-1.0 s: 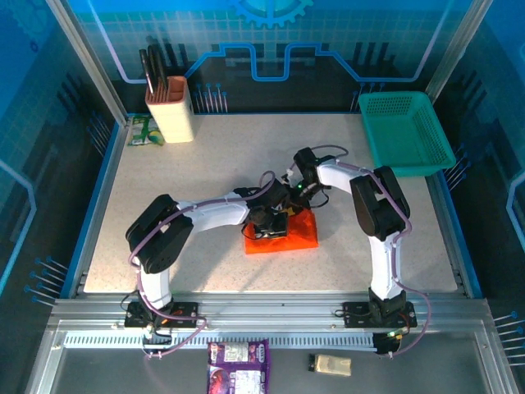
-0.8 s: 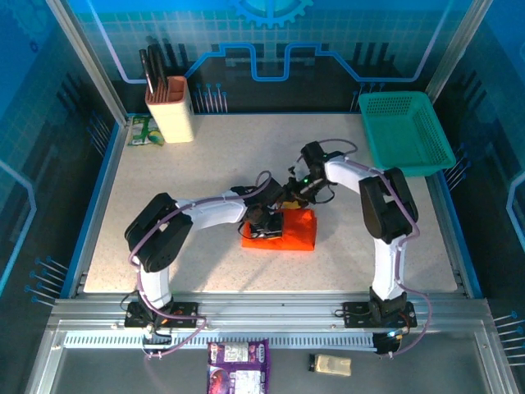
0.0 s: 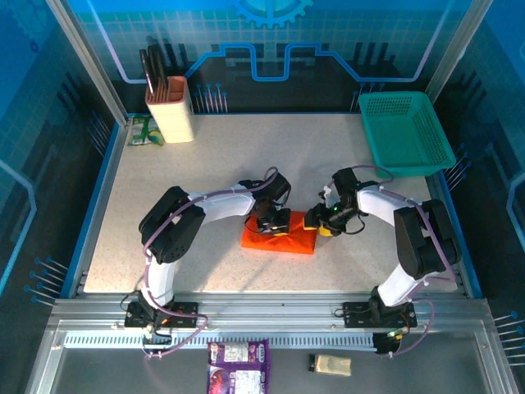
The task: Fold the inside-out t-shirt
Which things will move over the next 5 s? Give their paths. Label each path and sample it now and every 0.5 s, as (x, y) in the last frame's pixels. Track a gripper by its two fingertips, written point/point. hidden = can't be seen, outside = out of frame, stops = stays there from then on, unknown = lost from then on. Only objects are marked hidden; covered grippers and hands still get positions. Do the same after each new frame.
orange folded t-shirt: (280, 231) (280, 232) (280, 231) (291, 225) (333, 209) (372, 195) (347, 212) (307, 226) (273, 229) (272, 228) (270, 225)
robot's left gripper: (285, 234)/(285, 234) (285, 234)/(285, 234) (285, 234)/(285, 234) (256, 219)/(256, 219) (255, 204)/(256, 204) (249, 204)/(250, 204) (240, 207)/(241, 207) (215, 206)/(215, 206) (220, 211)/(221, 210) (254, 229)/(254, 228) (246, 223)/(248, 223)
robot's right gripper: (305, 228)/(317, 233) (307, 233)/(317, 237) (311, 236)/(313, 237) (317, 224)/(318, 225) (347, 196)/(348, 196) (387, 175)/(387, 175) (346, 196)/(347, 196) (272, 235)/(272, 235) (231, 219)/(243, 217) (285, 217)/(296, 220) (286, 210)/(295, 214)

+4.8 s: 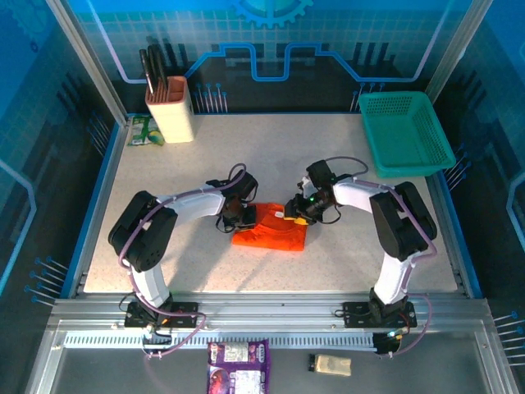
orange folded t-shirt: (271, 227) (270, 223) (252, 213) (218, 196) (184, 179) (162, 172) (149, 168) stops
robot's left gripper: (248, 228)/(248, 228) (236, 213)/(244, 212) (237, 220)/(243, 219) (213, 206)/(214, 206) (157, 179)/(157, 179) (136, 170)/(136, 170) (119, 167)/(124, 167) (116, 152)/(142, 147) (158, 200)/(184, 192) (168, 188)/(194, 183) (173, 185)/(199, 183)
robot's right gripper: (286, 218)/(294, 221) (289, 201)/(298, 204) (296, 203)/(305, 206) (300, 205)/(310, 208) (306, 209)/(316, 211) (304, 201)/(313, 204) (311, 198)/(321, 201) (328, 182)/(354, 186) (341, 188)/(369, 186) stops

